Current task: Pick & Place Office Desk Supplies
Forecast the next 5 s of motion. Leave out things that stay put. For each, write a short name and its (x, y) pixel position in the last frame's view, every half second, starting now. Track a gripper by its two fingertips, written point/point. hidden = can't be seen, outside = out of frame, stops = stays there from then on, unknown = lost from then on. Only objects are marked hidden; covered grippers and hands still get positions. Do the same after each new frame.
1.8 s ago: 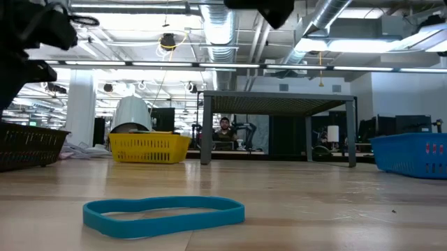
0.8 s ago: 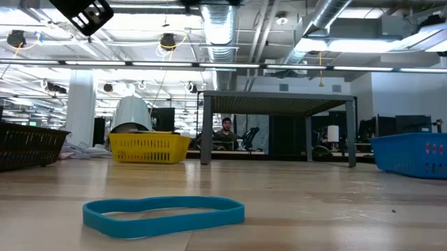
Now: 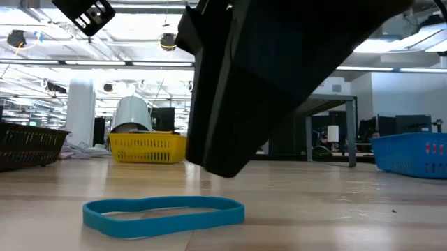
teal rubber band: (163, 216) (170, 220) (197, 169) (235, 82) hidden hidden hidden hidden hidden hidden (43, 4)
robot's right gripper: (225, 153)/(206, 149) (247, 235)/(227, 217) (228, 214)/(228, 214) (216, 58)/(216, 58) outside outside outside outside outside outside outside

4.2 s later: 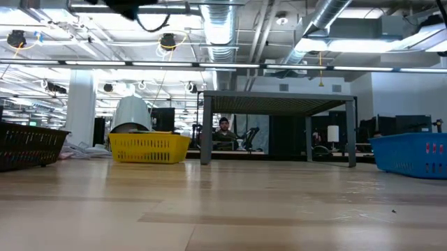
teal rubber band: hidden hidden (43, 4) (24, 9) (11, 51) hidden hidden hidden hidden hidden hidden
robot's left gripper: outside outside outside outside (14, 54)/(14, 54) outside outside (2, 109)/outside (96, 22)/outside outside (152, 8)/outside
robot's right gripper: outside outside outside (352, 8)/(350, 23) (346, 19)/(341, 34) (327, 28)/(325, 41) (326, 26)/(324, 39) (326, 15)/(323, 29) (356, 27)/(353, 37) (429, 50)/(424, 62) outside

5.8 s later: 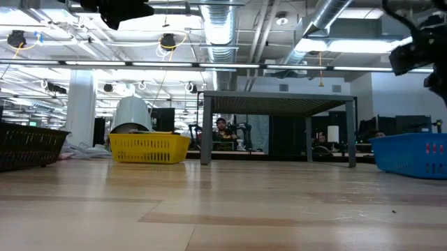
blue plastic basket: (418, 155) (418, 155) (419, 155) (433, 139) (432, 105) (416, 73) (395, 47) (352, 52) (320, 63) (311, 77) (311, 81)
robot's left gripper: (154, 11)/outside (154, 13)/(149, 1) (154, 13)/(149, 1) (154, 13)/(149, 2) (154, 13)/(149, 2) (154, 13)/(149, 2) (154, 13)/(148, 2) (153, 14)/(148, 3) (153, 16)/(148, 5) (151, 21)/(145, 12) (151, 21)/(146, 12)
robot's right gripper: outside outside outside outside outside outside (418, 51)/(418, 51) (369, 48)/(369, 48) (337, 71)/(337, 71) (323, 88)/(323, 88) (324, 92)/(324, 92)

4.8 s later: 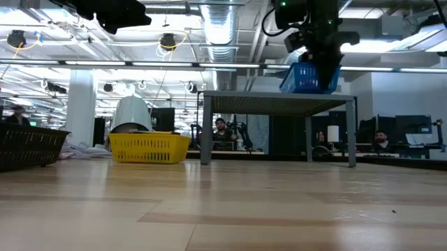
robot's left gripper: (151, 21)/(146, 12) (151, 21)/(145, 12) (151, 21)/(145, 12) (151, 21)/(146, 12) (151, 21)/(145, 12) (149, 24)/(142, 17) (140, 66)/(131, 68) (137, 108)/(126, 113) (125, 126)/(111, 130) (123, 134)/(105, 138) (117, 143)/(104, 145)
robot's right gripper: (324, 90)/(324, 90) (325, 94)/(325, 94) (326, 94)/(323, 95) (318, 82)/(314, 84) (322, 77)/(317, 79) (317, 62)/(314, 66) (306, 27)/(302, 35) outside outside outside outside

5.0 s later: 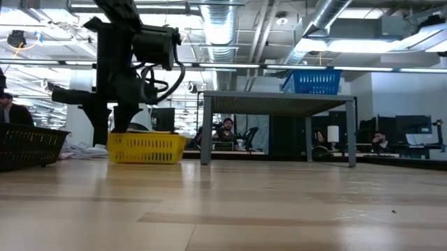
yellow plastic basket: (146, 148) (149, 148) (155, 148) (154, 149) (150, 149) (149, 149) (149, 149) (149, 149) (149, 149) (149, 149) (156, 149)
robot's left gripper: (117, 143)/(104, 145) (104, 144)/(102, 145) (111, 143)/(110, 143) (135, 137)/(135, 137) (140, 137)/(136, 138) (153, 115)/(135, 121) (155, 56)/(131, 50) (142, 98)/(117, 93) (150, 128)/(131, 130) (140, 156)/(121, 160) (138, 164)/(137, 164)

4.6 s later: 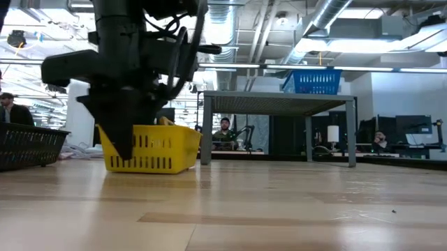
yellow plastic basket: (149, 149) (158, 149) (154, 126) (146, 98) (139, 68) (166, 48) (201, 51) (220, 57) (239, 63) (244, 68) (228, 73)
robot's left gripper: (140, 156)/(124, 160) (136, 164)/(135, 164) (133, 136)/(133, 136) (133, 99)/(133, 99) (122, 68)/(122, 68) (156, 44)/(156, 44) (195, 54)/(195, 54) (226, 53)/(226, 53) (244, 71)/(244, 71) (235, 74)/(235, 74) (224, 75)/(224, 75)

